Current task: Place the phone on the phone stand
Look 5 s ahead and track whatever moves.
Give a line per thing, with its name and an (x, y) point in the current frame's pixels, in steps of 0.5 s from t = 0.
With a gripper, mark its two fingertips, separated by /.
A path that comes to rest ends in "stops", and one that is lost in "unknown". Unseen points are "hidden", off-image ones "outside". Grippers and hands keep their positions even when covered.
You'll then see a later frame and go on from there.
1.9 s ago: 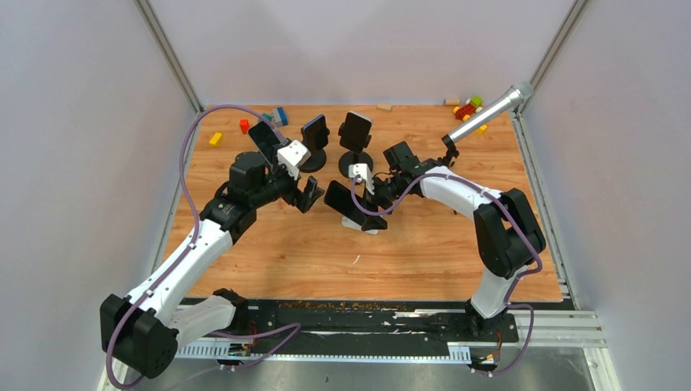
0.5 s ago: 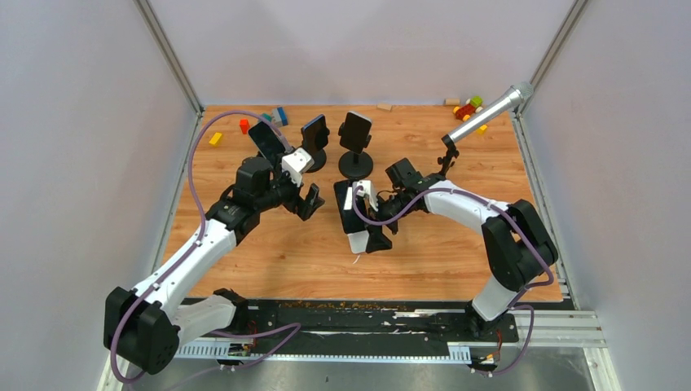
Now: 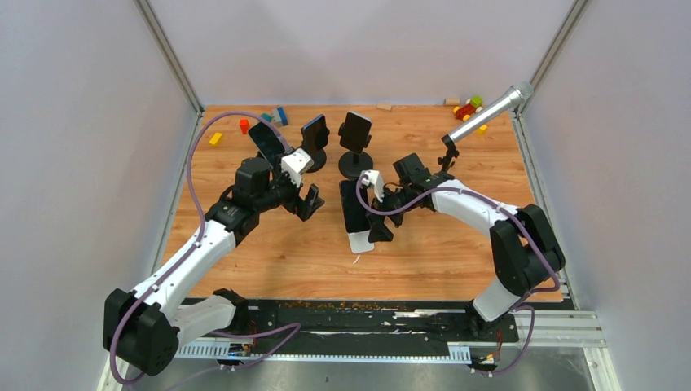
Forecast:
silver microphone on tripod: (471, 135) (474, 135) (478, 135) (482, 135) stops
robot's right gripper: (369, 240)/(375, 218) (379, 221)/(390, 200) (400, 212)/(410, 188) (419, 202)/(428, 179) (428, 203)/(436, 183) (443, 214)/(452, 194) (435, 226)/(445, 205) (394, 214)/(400, 198) (371, 216)/(375, 205) (365, 215)/(366, 208) (360, 211)/(360, 208)

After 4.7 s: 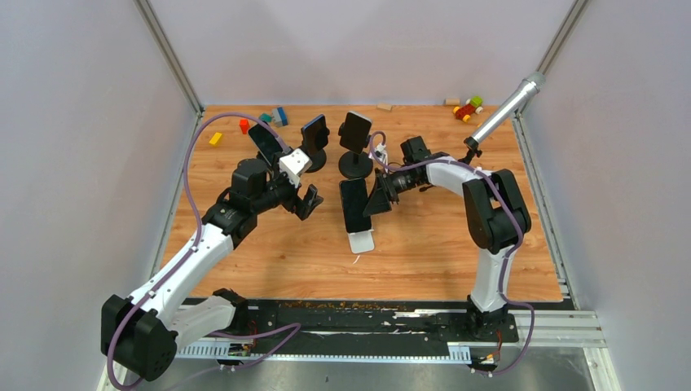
black smartphone: (355, 205) (361, 201) (366, 197) (376, 183) (386, 170) (386, 159) (386, 152) (385, 147) stops
white phone stand: (360, 232) (365, 227) (371, 223) (380, 210) (388, 198) (388, 183) (388, 177) (389, 173) stops
robot's left gripper: (301, 177)/(322, 198) (301, 177)/(322, 198) (301, 178)/(322, 199) (301, 178)/(322, 199) (301, 179)/(322, 200) (302, 180)/(323, 201) (303, 180)/(323, 201) (323, 187)/(337, 213) (360, 173)/(365, 204) (382, 168)/(383, 197) (386, 182)/(385, 208)
robot's right gripper: (363, 214)/(363, 208) (360, 210)/(360, 209) (371, 203)/(372, 202) (387, 189)/(387, 188) (392, 177)/(393, 176) (392, 166)/(394, 165) (393, 157)/(394, 157) (391, 152)/(393, 152) stops

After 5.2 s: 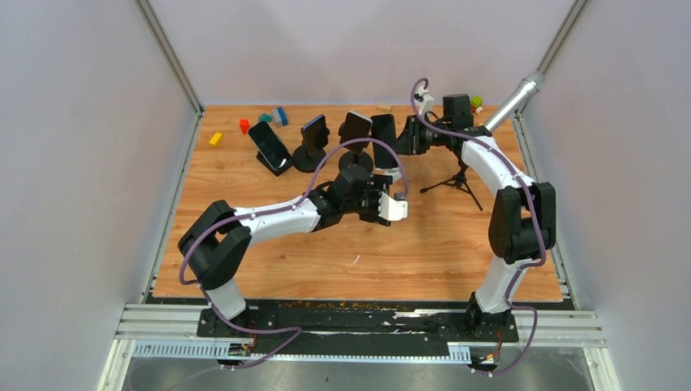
black smartphone: (384, 142) (386, 148) (387, 149) (388, 148) (390, 142) (388, 138) (385, 138) (389, 137) (390, 138) (395, 140) (401, 144)
robot's left gripper: (386, 183)/(385, 209) (388, 192)/(387, 217) (385, 195)/(386, 220) (383, 192)/(385, 217) (374, 197)/(375, 227) (363, 202)/(365, 236) (356, 208)/(357, 242) stops
robot's right gripper: (390, 149)/(392, 148) (390, 155)/(392, 156) (390, 159)/(392, 160) (390, 159)/(392, 160) (391, 153)/(394, 153) (389, 151)/(391, 151) (388, 147)/(390, 146) (392, 147)/(395, 146) (390, 147)/(394, 146) (391, 155)/(397, 155) (394, 161)/(406, 160)

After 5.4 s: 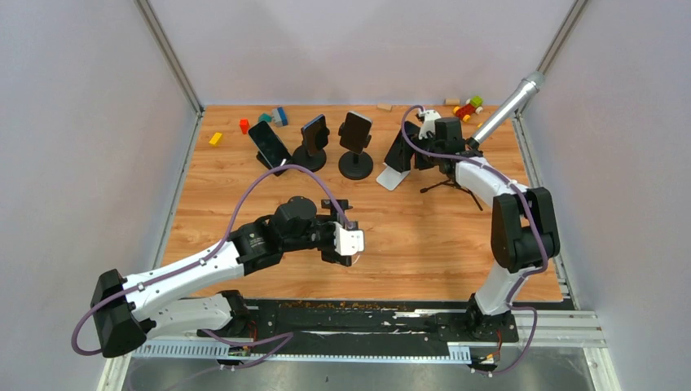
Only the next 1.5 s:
robot's left gripper: (352, 209)/(354, 244) (309, 177)/(328, 205) (244, 163)/(277, 180) (215, 174)/(252, 184)
robot's right gripper: (397, 162)/(416, 158) (395, 173)/(421, 158) (411, 162)/(442, 141) (423, 173)/(456, 154)

